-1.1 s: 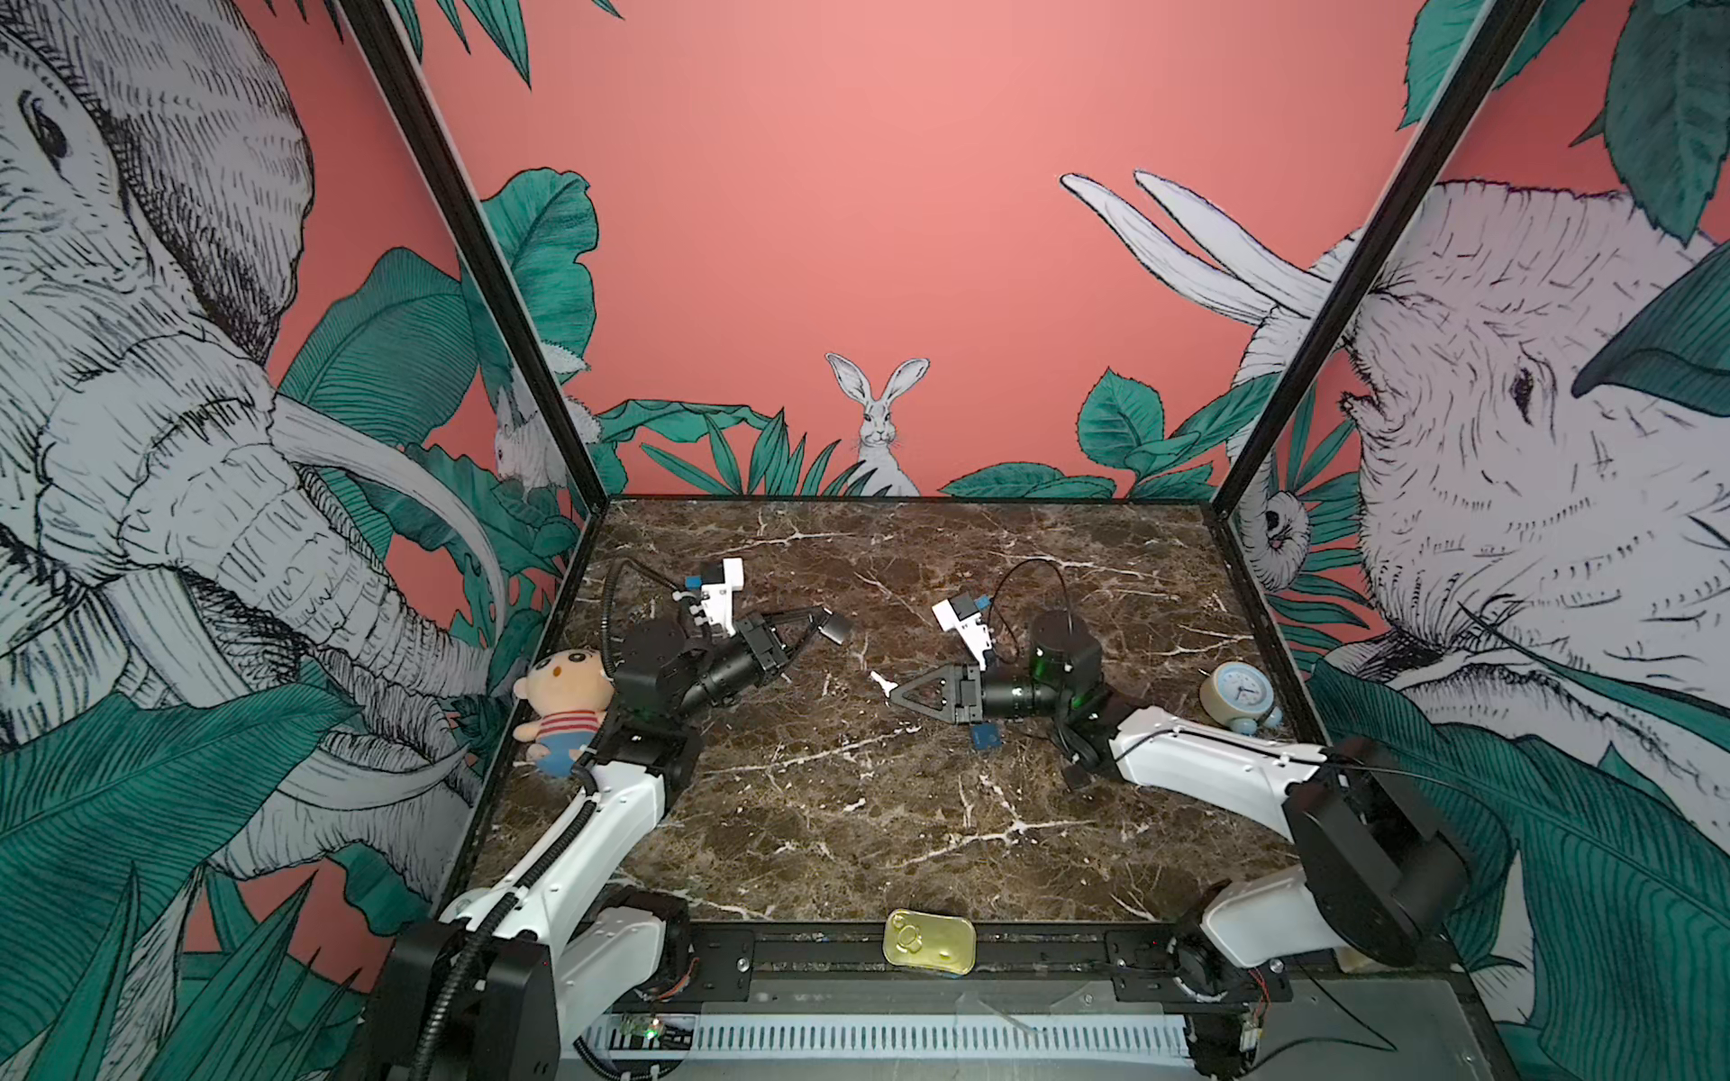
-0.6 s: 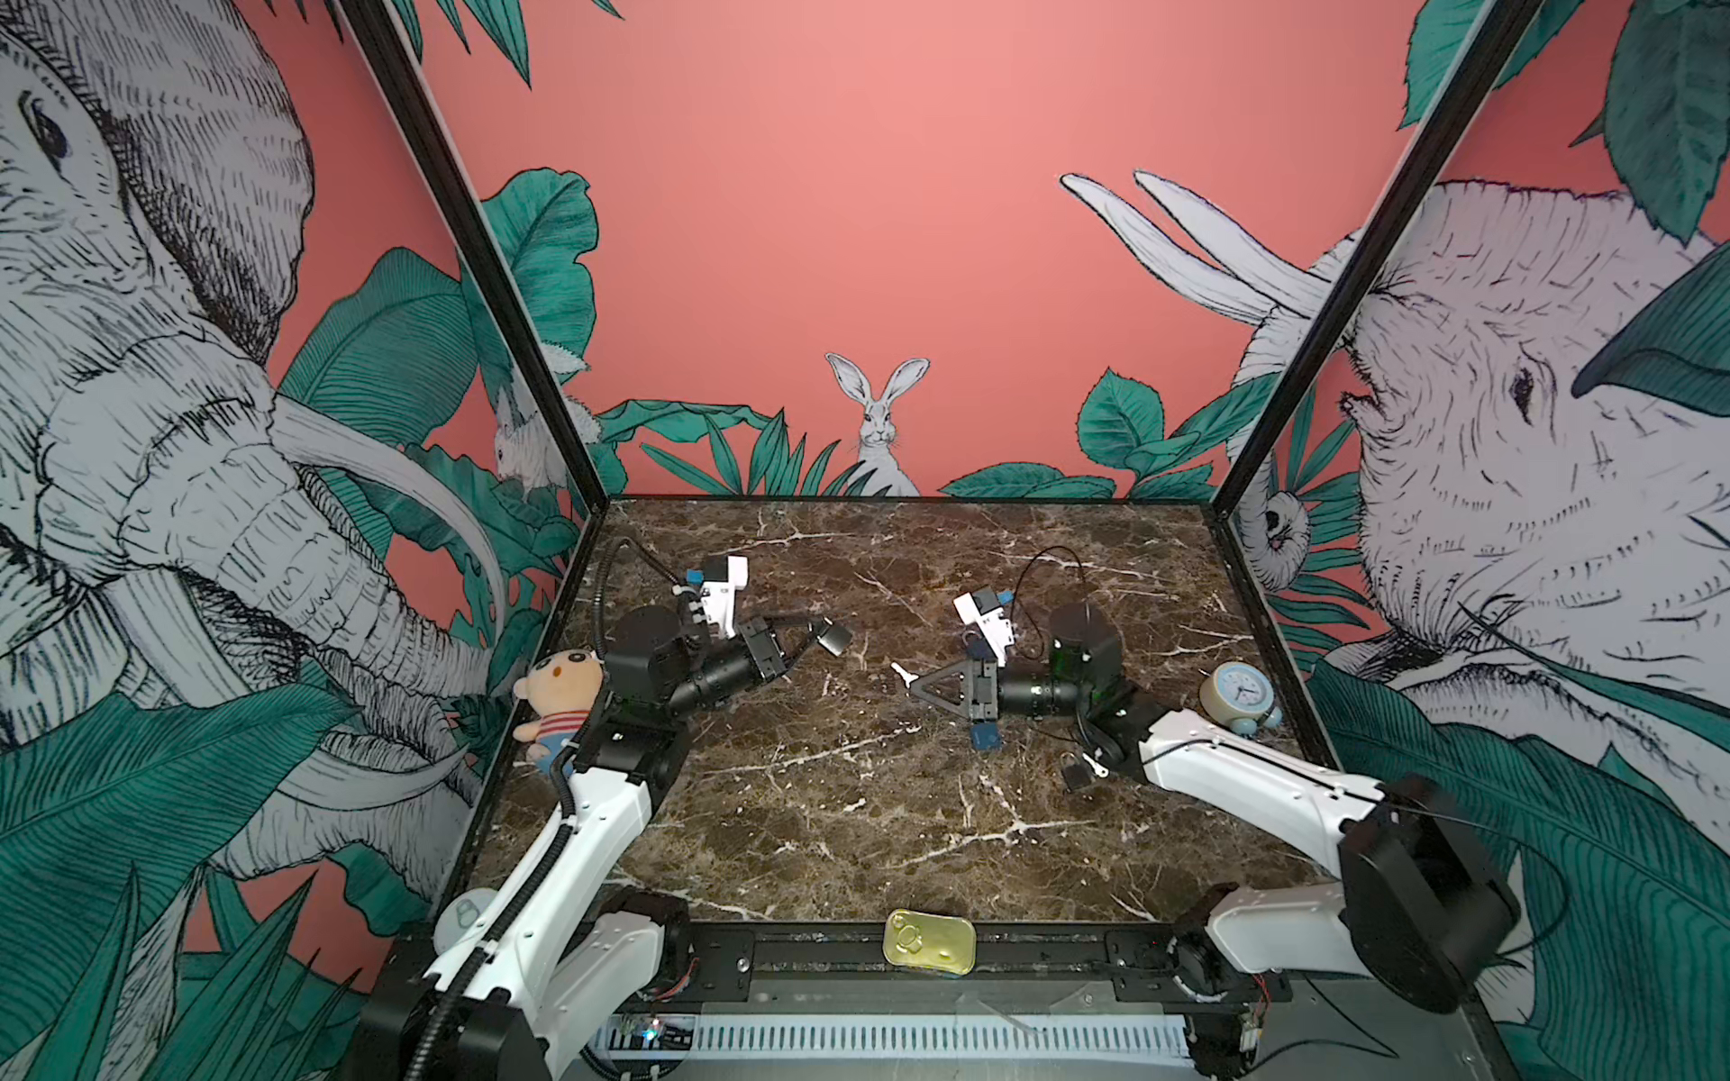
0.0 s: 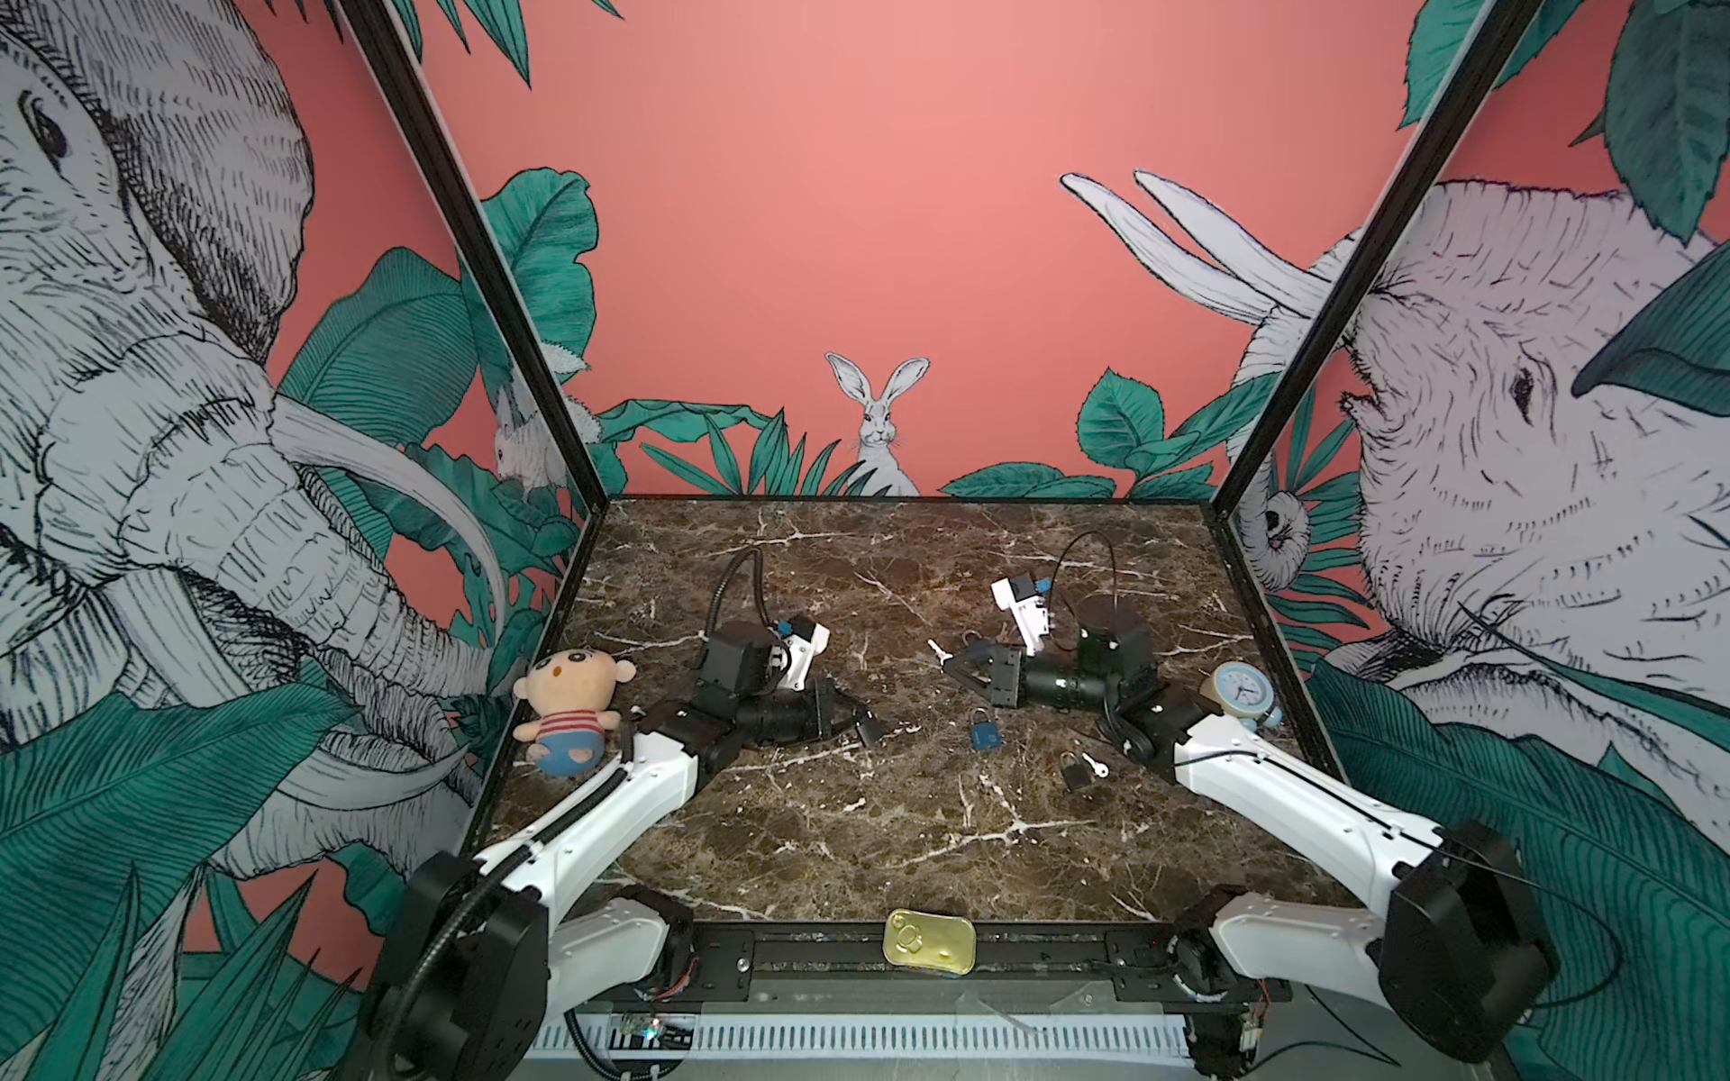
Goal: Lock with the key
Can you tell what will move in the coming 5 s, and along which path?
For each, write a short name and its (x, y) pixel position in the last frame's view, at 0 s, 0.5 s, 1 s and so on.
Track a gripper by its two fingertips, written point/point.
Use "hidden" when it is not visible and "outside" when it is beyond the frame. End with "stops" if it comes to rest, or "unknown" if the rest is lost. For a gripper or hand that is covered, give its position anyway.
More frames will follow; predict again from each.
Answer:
small silver key: (941, 651) (943, 646) (941, 651) (942, 661) (947, 677) (925, 719) (907, 727) stops
robot's left gripper: (864, 709)/(864, 709) (867, 725)/(868, 725) (876, 726)/(877, 726) (867, 723)/(882, 718) (855, 698)/(874, 692) (805, 652)/(827, 645) (791, 659)/(814, 652) (789, 662)/(812, 654) (790, 662)/(813, 655) (768, 663)/(796, 657) (703, 637)/(751, 632)
robot's right gripper: (949, 672)/(949, 672) (954, 666)/(954, 666) (951, 671)/(951, 671) (949, 666)/(949, 666) (958, 664)/(958, 664) (928, 716)/(928, 716) (902, 725)/(902, 725) (895, 732)/(895, 732) (889, 735)/(896, 736) (911, 695)/(924, 695) (998, 636)/(1043, 631)

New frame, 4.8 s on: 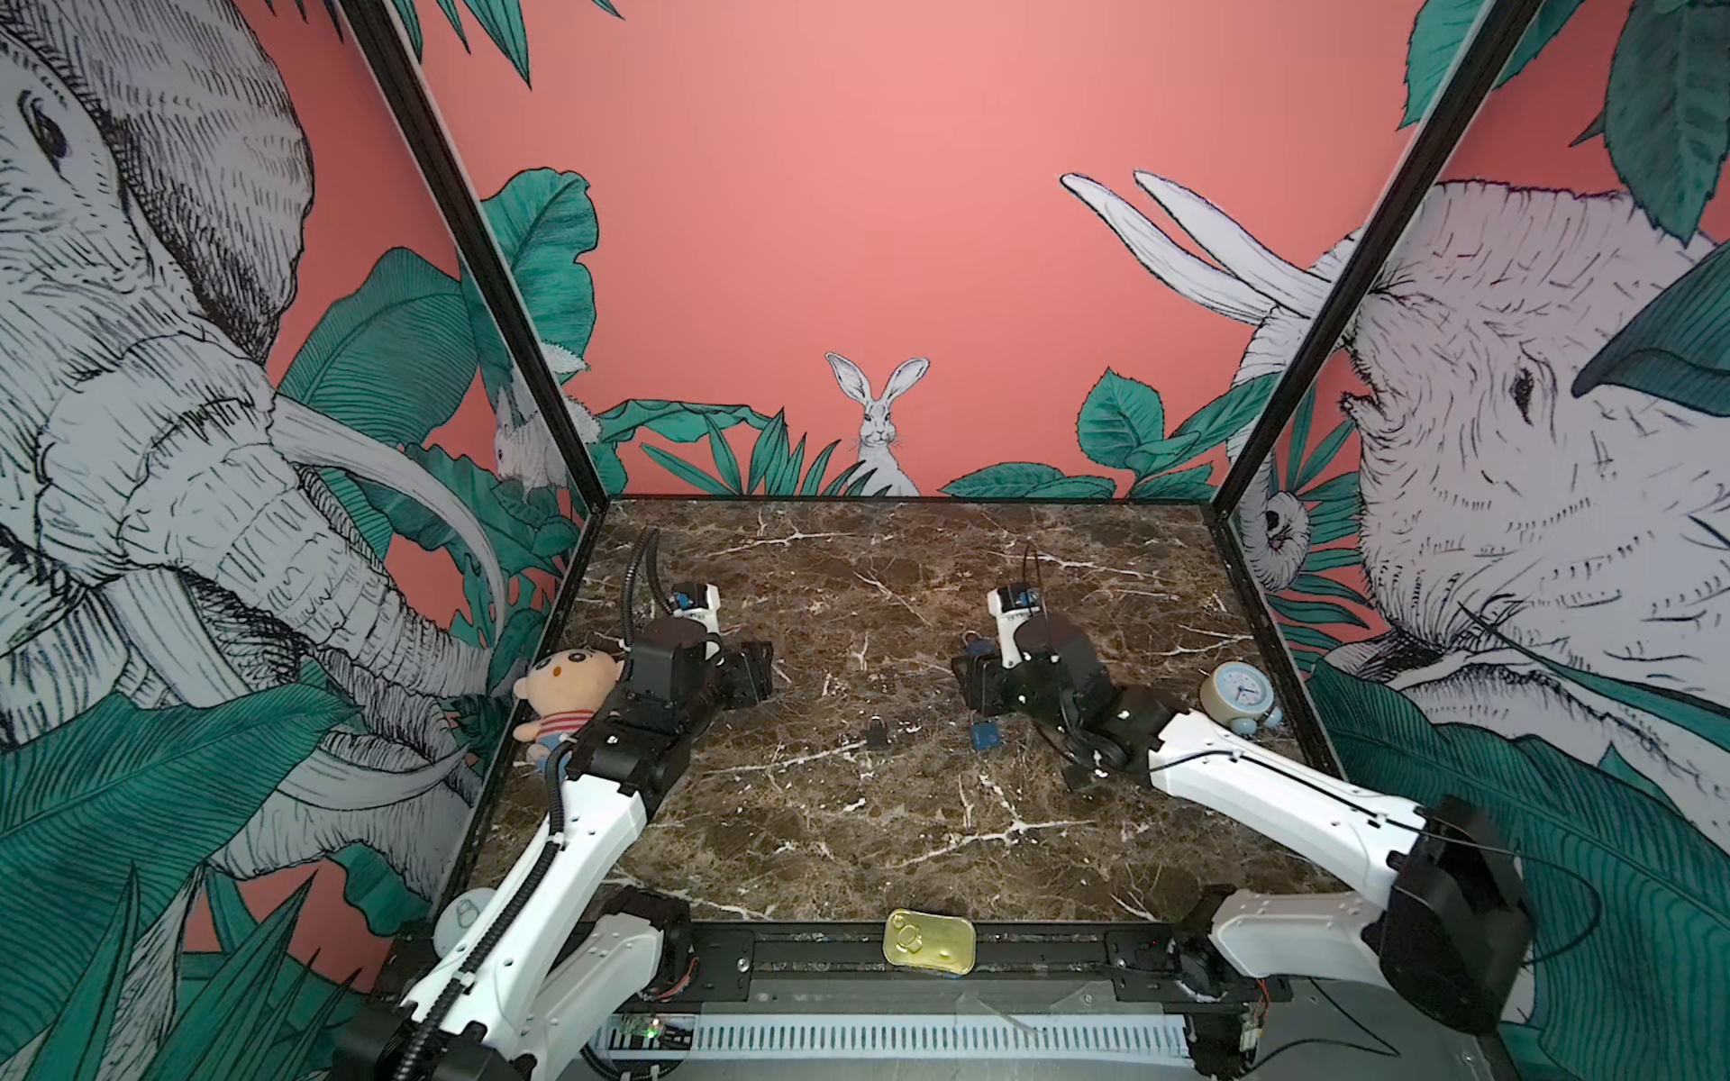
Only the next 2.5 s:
robot's left gripper: (726, 653)/(768, 646) (663, 616)/(715, 614) (663, 643)/(710, 646) (674, 649)/(719, 652) (679, 632)/(728, 637) (676, 634)/(737, 641)
robot's right gripper: (953, 662)/(985, 658) (1057, 635)/(1124, 631) (1131, 641)/(1201, 652) (1127, 646)/(1194, 655) (1113, 633)/(1176, 636) (1109, 636)/(1171, 638)

